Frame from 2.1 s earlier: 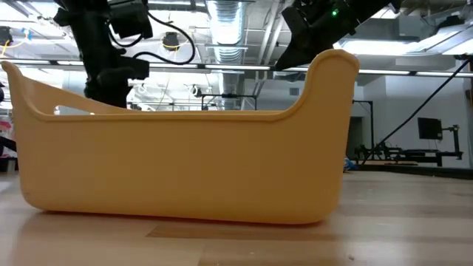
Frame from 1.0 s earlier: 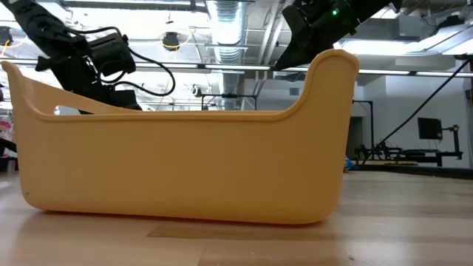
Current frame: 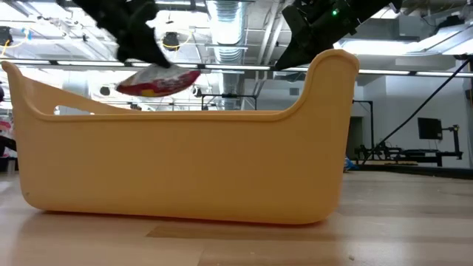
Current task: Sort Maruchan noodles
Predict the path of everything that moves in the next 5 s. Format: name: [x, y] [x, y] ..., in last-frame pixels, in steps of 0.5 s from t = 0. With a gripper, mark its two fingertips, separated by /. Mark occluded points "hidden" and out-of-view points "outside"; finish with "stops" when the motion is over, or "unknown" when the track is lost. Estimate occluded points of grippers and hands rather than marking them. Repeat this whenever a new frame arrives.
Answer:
red noodle packet: [158, 81] [203, 99] [217, 112] hidden hidden hidden hidden hidden hidden hidden hidden
blue and yellow noodle packet: [333, 164] [333, 164] [333, 164] [333, 164] [333, 164] [333, 164] [333, 164] [338, 164] [351, 166] [358, 168] [358, 168]
robot's left gripper: [168, 66]/[168, 66] [213, 84]/[213, 84] [218, 97]/[218, 97] [211, 72]/[215, 68] [162, 34]/[160, 25] [147, 38]/[143, 29] [144, 27]/[139, 17] stops
robot's right gripper: [277, 65]/[278, 65] [278, 66]/[279, 67] [278, 66]/[279, 67] [278, 66]/[279, 66] [279, 67]/[279, 67] [292, 90]/[298, 92] [307, 140]/[325, 146] [314, 156]/[332, 158] [339, 156]/[353, 153] [356, 155]/[371, 151] [347, 155]/[366, 157]

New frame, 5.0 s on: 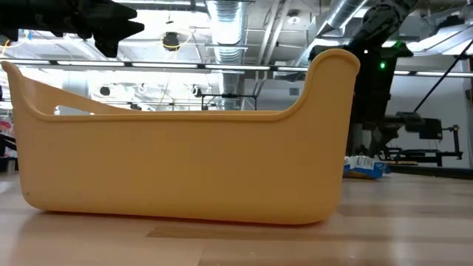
blue and yellow noodle packet: [358, 168] [353, 165] [383, 134] [285, 54] [263, 94] hidden hidden hidden hidden hidden hidden
robot's left gripper: [143, 26]/[137, 15] [144, 26]/[138, 15] [135, 16]/[129, 5] [132, 15]/[127, 4] [132, 17]/[127, 6] [133, 16]/[127, 4] [133, 22]/[127, 12] [137, 38]/[135, 32] [138, 86]/[144, 86] [114, 135]/[122, 139] [116, 139]/[125, 142]
robot's right gripper: [347, 155]/[366, 157] [362, 167]/[365, 167] [369, 117]/[369, 117] [290, 40]/[290, 40] [266, 81]/[266, 82] [268, 82]/[270, 84] [254, 80]/[261, 83] [291, 97]/[294, 95] [294, 51]/[301, 60] [289, 62]/[298, 71] [288, 61]/[298, 70]

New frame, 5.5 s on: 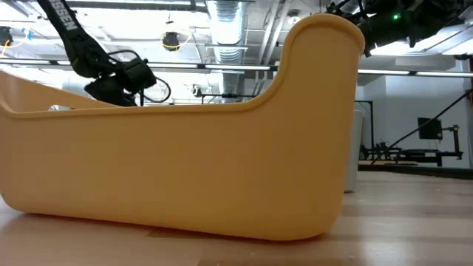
robot's left gripper: [112, 135]/[122, 139] [108, 138]/[118, 142] [109, 142]/[109, 142] [98, 152]/[98, 152] [113, 170]/[113, 170] [117, 182]/[117, 182] [60, 158]/[60, 158] [69, 87]/[69, 87] [90, 63]/[85, 57] [92, 68]/[68, 50] [75, 134]/[51, 139]

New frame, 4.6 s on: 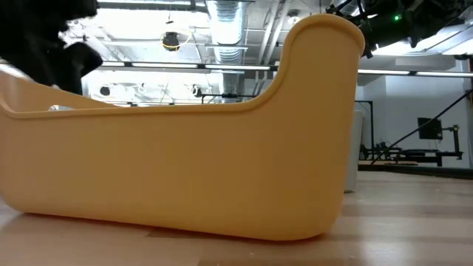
white plastic bin: [273, 155] [273, 155] [273, 155] [273, 155] [273, 155] [273, 155] [273, 155] [279, 155] [288, 156] [297, 156] [299, 156]
robot's left gripper: [82, 90]/[56, 78] [64, 141]/[37, 145] [70, 147]/[59, 151] [106, 61]/[106, 61] [178, 10]/[178, 10] [160, 35]/[160, 35] [151, 93]/[151, 93] [157, 116]/[148, 116] [163, 149]/[152, 152] [160, 177]/[155, 179] [142, 168]/[142, 168]

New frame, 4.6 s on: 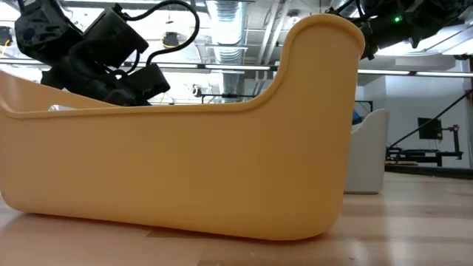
white plastic bin: [299, 156] [299, 156] [299, 156] [299, 156] [299, 156] [297, 156] [290, 155] [287, 155] stops
blue and yellow noodle packet: hidden hidden hidden hidden [197, 46] [249, 52] hidden hidden hidden hidden hidden
robot's left gripper: [158, 177]/[156, 178] [135, 161]/[135, 161] [139, 97]/[139, 97] [143, 57]/[143, 57] [190, 35]/[190, 35] [270, 65]/[270, 65] [266, 123]/[266, 123] [263, 85]/[263, 85] [251, 110]/[251, 110] [250, 111]/[251, 109] [229, 79]/[229, 73]

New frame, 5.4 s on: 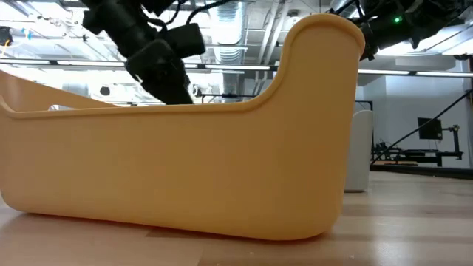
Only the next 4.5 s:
robot's left gripper: [198, 115]/[198, 115] [219, 113]/[219, 113] [226, 101]/[226, 101] [178, 63]/[178, 63] [135, 30]/[135, 30] [130, 27]/[130, 27] [94, 15]/outside outside outside outside

